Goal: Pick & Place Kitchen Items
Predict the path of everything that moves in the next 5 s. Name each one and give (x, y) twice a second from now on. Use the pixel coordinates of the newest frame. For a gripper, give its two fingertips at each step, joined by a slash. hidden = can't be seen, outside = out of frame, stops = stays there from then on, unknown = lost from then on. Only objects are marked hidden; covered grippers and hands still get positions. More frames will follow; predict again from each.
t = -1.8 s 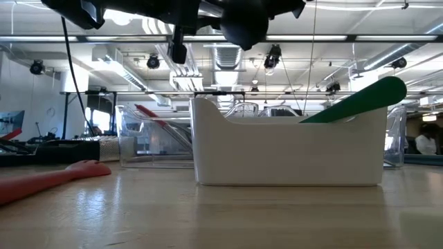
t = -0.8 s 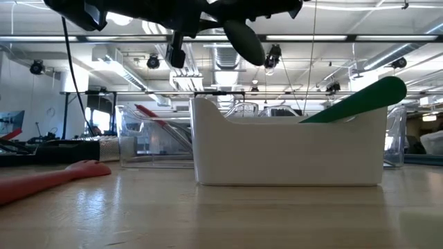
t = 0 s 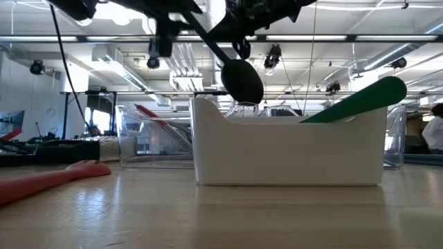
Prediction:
black serving spoon: (230, 66) (211, 73) (199, 99) (187, 126) (186, 133) stops
robot's left gripper: (201, 14)/(200, 28) outside outside outside outside outside stops
robot's right gripper: (208, 37)/(208, 37) (191, 50)/(191, 51) (174, 90)/(174, 90) (174, 116)/(175, 116) (169, 98)/(172, 103) (229, 74)/(233, 77) (249, 109)/(254, 111) (251, 139)/(258, 140) (248, 144)/(253, 145) (249, 155)/(253, 157) (254, 159)/(258, 159)

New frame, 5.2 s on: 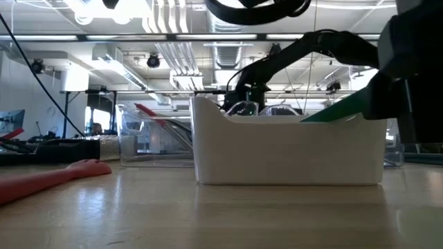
robot's right gripper: (254, 161)/(258, 161) (253, 161)/(257, 161) (255, 161)/(255, 161) (265, 133)/(265, 133) (258, 103)/(258, 104) (288, 60)/(288, 60) (330, 95)/(330, 95) (349, 126)/(349, 126) (341, 140)/(341, 140) (338, 139)/(341, 140) (321, 101)/(327, 105)

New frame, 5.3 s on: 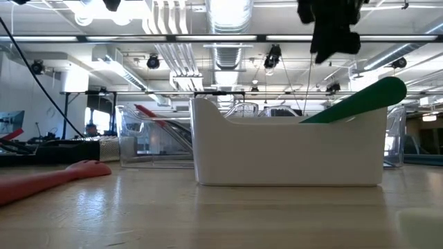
cream-handled knife: (424, 231) (424, 231) (424, 231) (424, 231) (424, 231) (425, 229) (395, 63) hidden hidden hidden hidden
robot's left gripper: outside outside outside outside/(146, 0) outside/(146, 0) outside/(146, 0) outside/(146, 0) outside outside outside outside
robot's right gripper: (313, 57)/(318, 66) outside/(331, 16) (344, 34)/(319, 57) outside/(399, 152) outside/(414, 211) outside outside/(409, 83) outside outside outside outside

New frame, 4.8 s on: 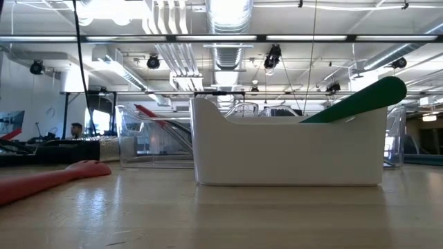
cream-handled knife: hidden hidden hidden hidden hidden (242, 47) (275, 79) (308, 111) (317, 117) (325, 119) (325, 119)
green-handled utensil: (336, 113) (336, 113) (336, 113) (336, 113) (336, 113) (336, 113) (336, 113) (336, 113) (328, 110) (324, 108) (324, 108)
robot's left gripper: outside outside outside outside outside (255, 35)/(254, 33) (297, 76)/(296, 76) (300, 123)/(299, 123) (298, 119)/(290, 121) outside outside

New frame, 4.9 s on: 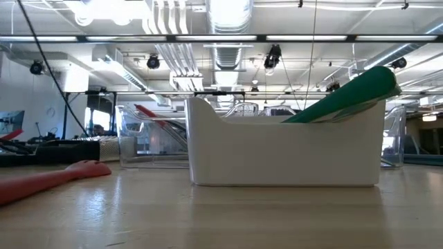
robot's left gripper: outside (166, 64)/(167, 61) (176, 102)/(178, 101) (168, 132)/(170, 131) (165, 135)/(166, 134) (172, 138)/(174, 136) (187, 127)/(189, 125) (193, 135)/(196, 136) (185, 148)/(189, 150) (182, 160)/(185, 162) (194, 148)/(194, 148)
robot's right gripper: outside outside outside (306, 1)/(306, 5) outside/(306, 4) outside/(305, 4) (303, 2)/(304, 6) (314, 10)/(313, 14) (317, 12)/(315, 16) stops

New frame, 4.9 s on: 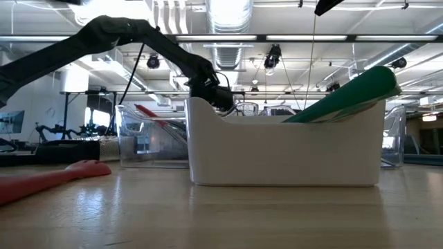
grey serving spoon: hidden hidden (197, 35) (192, 50) (192, 86) (192, 122) (192, 125) stops
robot's left gripper: (190, 156)/(190, 156) (203, 92)/(203, 92) (196, 30)/(195, 31) (185, 59)/(184, 59) (189, 93)/(188, 94) (186, 119)/(185, 120) (188, 121)/(185, 122) (178, 91)/(164, 99) (145, 32)/(135, 28) (116, 24)/(82, 20) (56, 74)/outside
robot's right gripper: (318, 12)/(316, 16) (320, 13)/(318, 16) (319, 13)/(318, 16) (318, 14)/(317, 16) (318, 14)/(316, 16) (318, 14)/(317, 17) (318, 14)/(317, 17) (318, 14)/(317, 17) (318, 13)/(317, 17) (316, 13)/(315, 16) outside/(309, 4)

